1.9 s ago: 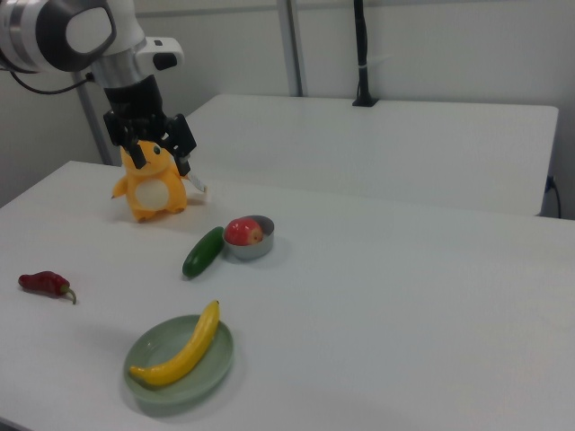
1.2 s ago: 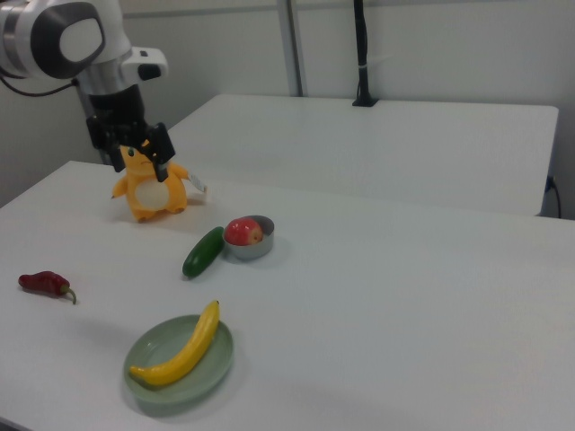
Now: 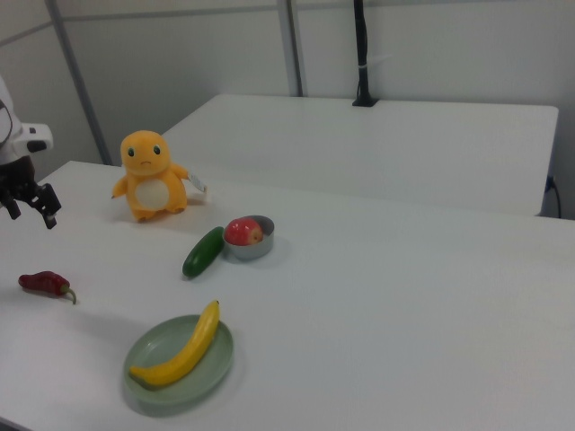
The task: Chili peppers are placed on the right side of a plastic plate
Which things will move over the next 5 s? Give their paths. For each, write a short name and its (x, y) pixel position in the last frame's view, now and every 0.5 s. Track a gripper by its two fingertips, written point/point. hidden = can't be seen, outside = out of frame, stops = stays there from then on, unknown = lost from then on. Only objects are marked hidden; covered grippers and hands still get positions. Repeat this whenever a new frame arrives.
red chili pepper: (46, 285) (46, 285) (46, 285) (46, 285) (46, 285) (46, 285) (47, 284) (52, 280) (84, 263) (117, 246) (158, 272)
gripper: (53, 225)/(19, 217) (38, 237)/(21, 216) (17, 252)/(23, 225) (24, 286)/(35, 259) (36, 286)/(47, 259) (47, 291)/(57, 266) (53, 290)/(57, 278) (57, 286)/(59, 275) (72, 263)/(67, 254) (129, 244)/(119, 240) (192, 247)/(179, 246)

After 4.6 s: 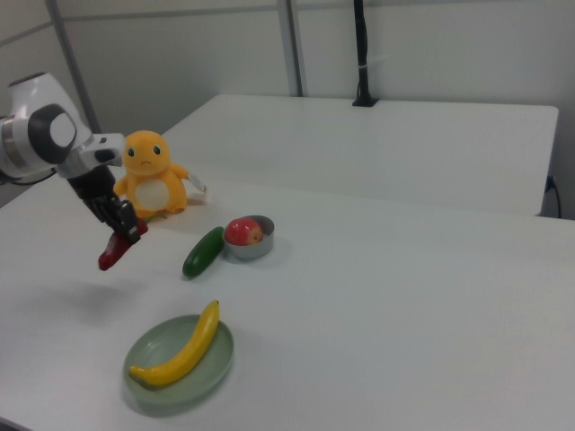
red chili pepper: (123, 242) (167, 279) (210, 315) (244, 345) (250, 358) (256, 371) (258, 375) stops
gripper: (138, 241)/(127, 238) (205, 256)/(191, 254) (239, 308)/(224, 306) (260, 349)/(242, 347) (262, 366)/(243, 364) (270, 359)/(251, 357) (282, 331)/(242, 326) (279, 235)/(244, 225) (234, 196)/(199, 183) (220, 184)/(184, 172) (204, 175)/(167, 162)

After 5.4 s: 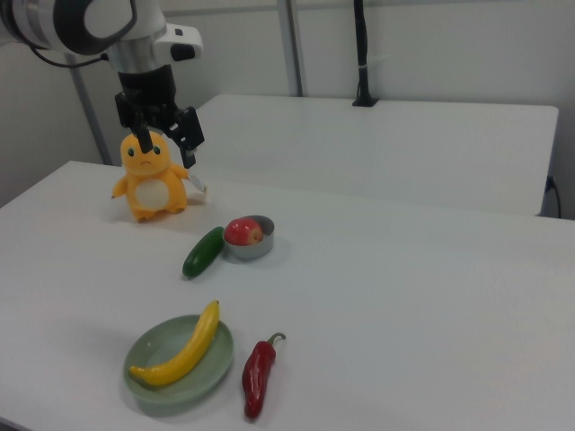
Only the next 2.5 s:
gripper: (190, 166)/(151, 153) (190, 172)/(152, 158) (187, 179)/(149, 165) (191, 181)/(153, 167) (218, 164)/(180, 155) (219, 168)/(182, 158)

